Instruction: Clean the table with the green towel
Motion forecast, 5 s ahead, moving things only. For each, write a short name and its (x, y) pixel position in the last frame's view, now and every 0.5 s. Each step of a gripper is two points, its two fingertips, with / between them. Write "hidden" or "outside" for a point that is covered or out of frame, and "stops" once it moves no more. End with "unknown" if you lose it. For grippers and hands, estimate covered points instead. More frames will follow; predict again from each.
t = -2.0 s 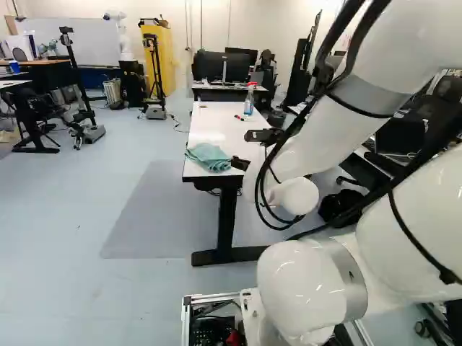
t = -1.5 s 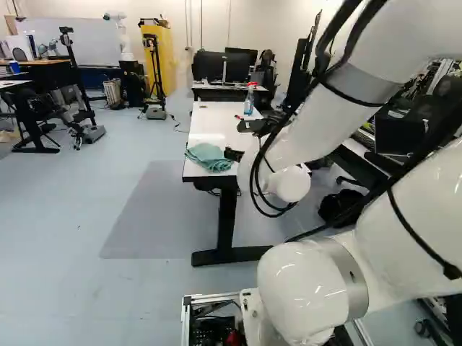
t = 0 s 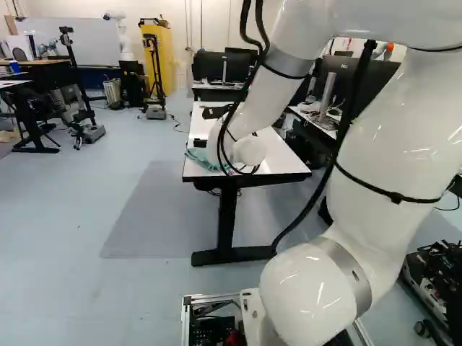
green towel: (209, 156) (209, 156) (209, 156) (209, 156) (210, 156) (210, 155) (210, 155) (211, 154) (211, 149) (212, 143) (215, 138)
robot's right gripper: (198, 141)/(226, 138) (193, 144)/(220, 140) (194, 149)/(221, 145) (195, 153)/(221, 149) (195, 155)/(221, 152) (196, 156)/(220, 152) (205, 155)/(210, 154) (205, 154)/(209, 153) (205, 147)/(209, 147) (205, 140)/(210, 139) (207, 132)/(211, 132)

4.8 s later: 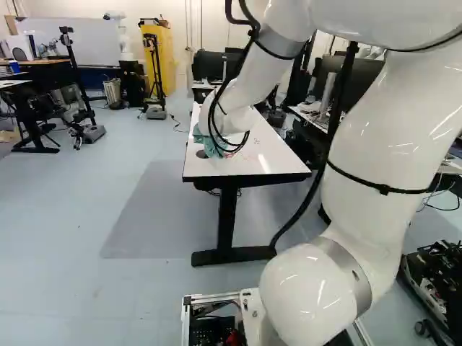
green towel: (213, 140) (219, 136) (227, 133) (237, 131) (246, 127) (255, 124) (262, 123) (268, 122) (270, 125) (271, 129) (271, 133)
robot's right gripper: (206, 134)/(210, 134) (211, 131)/(215, 130) (220, 127)/(224, 127) (230, 123)/(234, 123) (239, 118)/(243, 118) (249, 113)/(252, 114) (256, 110)/(260, 111) (263, 110)/(267, 110) (267, 108)/(271, 109) (267, 112)/(270, 113) (269, 119)/(272, 119)

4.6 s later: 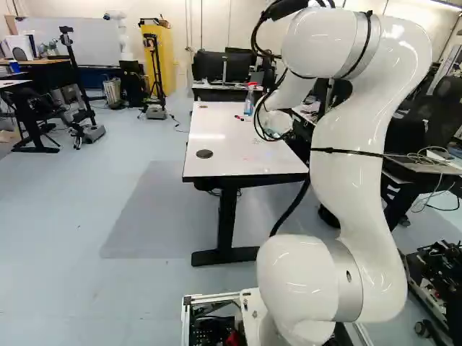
green towel: (271, 130) (271, 134) (271, 137) (271, 137) (271, 138) (271, 139) (271, 140) (271, 140) (271, 141) (270, 141) (267, 142)
robot's right gripper: (268, 113)/(271, 114) (269, 120)/(272, 121) (268, 123)/(272, 124) (268, 125)/(271, 125) (267, 128)/(270, 129) (266, 131)/(270, 132) (266, 134)/(269, 134) (266, 135)/(269, 135) (266, 136)/(269, 136) (265, 136)/(268, 136) (257, 136)/(260, 136)

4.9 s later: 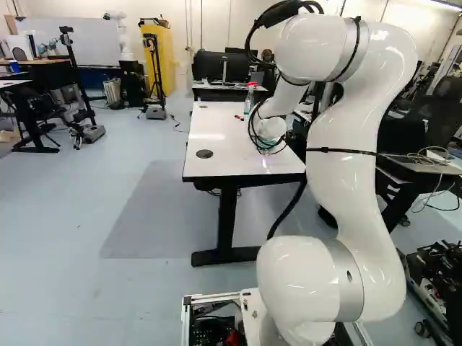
robot's right gripper: (259, 136)/(262, 136) (255, 138)/(259, 138) (263, 139)/(266, 140) (264, 136)/(268, 137) (260, 133)/(263, 133) (252, 133)/(256, 133) (251, 136)/(254, 137) (256, 138)/(259, 139) (259, 136)/(262, 137) (260, 138)/(264, 139) (262, 145)/(266, 146)

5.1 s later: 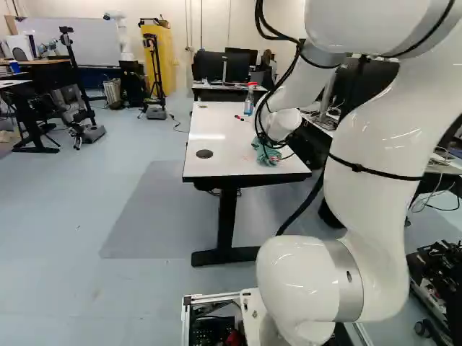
green towel: (268, 150) (266, 151) (266, 151) (268, 144) (270, 138) (270, 137) (270, 137) (269, 142) stops
robot's right gripper: (263, 146)/(266, 146) (261, 145)/(265, 146) (261, 146)/(265, 147) (260, 137)/(264, 138) (265, 132)/(268, 133) (267, 128)/(270, 128) (266, 131)/(270, 131) (265, 135)/(269, 136) (265, 136)/(269, 137) (265, 139)/(268, 140) (264, 140)/(268, 141)

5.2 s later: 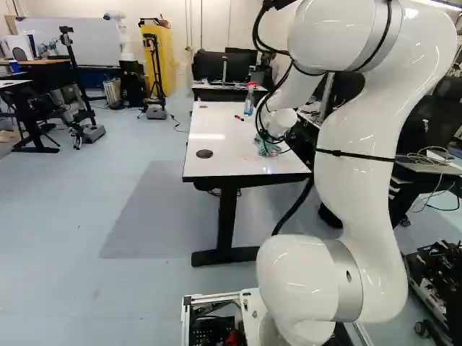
green towel: (269, 146) (269, 146) (269, 146) (268, 146) (264, 143) (261, 140) (262, 138) (268, 140) (271, 144) (270, 147) (266, 149)
robot's right gripper: (264, 140)/(268, 141) (264, 142)/(268, 143) (264, 143)/(268, 144) (264, 143)/(267, 144) (260, 141)/(263, 141) (254, 137)/(258, 137) (259, 135)/(262, 136) (267, 136)/(271, 137) (269, 140)/(273, 141) (268, 144)/(271, 144) (261, 145)/(264, 146)

